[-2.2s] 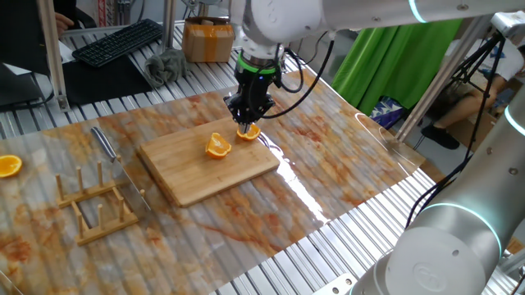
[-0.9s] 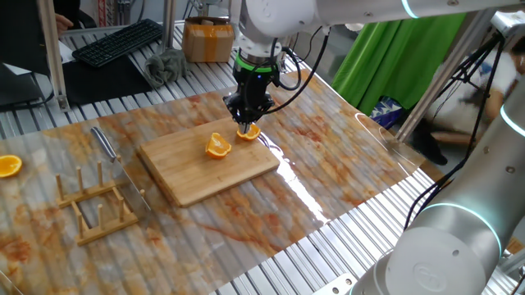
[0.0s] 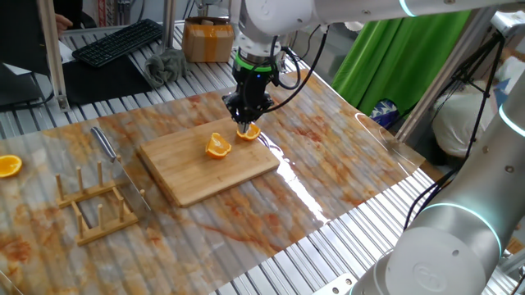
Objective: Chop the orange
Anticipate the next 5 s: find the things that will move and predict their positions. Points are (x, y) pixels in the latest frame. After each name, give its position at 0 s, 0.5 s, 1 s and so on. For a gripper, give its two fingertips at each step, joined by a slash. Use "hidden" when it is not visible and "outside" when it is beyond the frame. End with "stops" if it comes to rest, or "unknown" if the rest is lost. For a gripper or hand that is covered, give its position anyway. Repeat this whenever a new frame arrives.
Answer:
gripper: (241, 131)/(241, 131) (241, 131)/(241, 131) (228, 133)/(228, 133) (193, 135)/(193, 135) (178, 137)/(178, 137) (181, 137)/(181, 137) (181, 137)/(181, 137) (180, 137)/(180, 137) (154, 141)/(163, 140) (121, 146)/(138, 144) (114, 153)/(131, 150)

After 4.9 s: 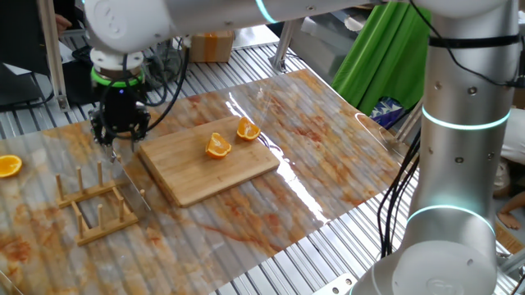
gripper: (114, 153)/(131, 150) (112, 162)/(129, 158) (116, 171)/(133, 167) (118, 175)/(134, 171) (120, 175)/(133, 172) (122, 175)/(131, 173) (122, 175)/(133, 173) (118, 175)/(135, 171) (119, 182)/(136, 178) (121, 187)/(137, 183) (122, 193)/(138, 189)

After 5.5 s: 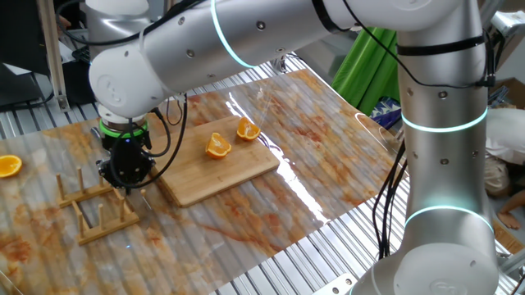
steel cleaver knife: (124, 174) (126, 180) (128, 181) (129, 181) (124, 184) (122, 184) (122, 184) (121, 184) (121, 184) (121, 183) (125, 180)
gripper: (126, 194)/(133, 192) (129, 193)/(130, 193) (132, 190)/(132, 190) (130, 190)/(130, 190) (126, 193)/(127, 193) (123, 193)/(128, 192) (115, 190)/(132, 187) (114, 186)/(131, 183) (119, 182)/(127, 180) (123, 179)/(123, 179) (125, 177)/(125, 177)

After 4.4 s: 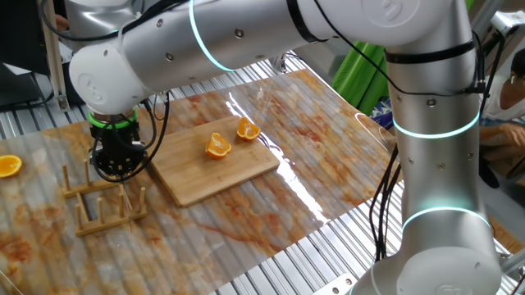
steel cleaver knife: (121, 184) (124, 181) (128, 176) (132, 167) (139, 155) (152, 143) (169, 132) (185, 125) (195, 121) (202, 118) (204, 116)
gripper: (122, 180)/(124, 179) (124, 178)/(124, 178) (128, 172)/(129, 172) (132, 161)/(133, 161) (138, 153)/(139, 153) (148, 139)/(148, 139) (167, 129)/(167, 128) (182, 125)/(182, 125) (192, 122)/(192, 122) (198, 119)/(199, 119) (200, 117)/(201, 117)

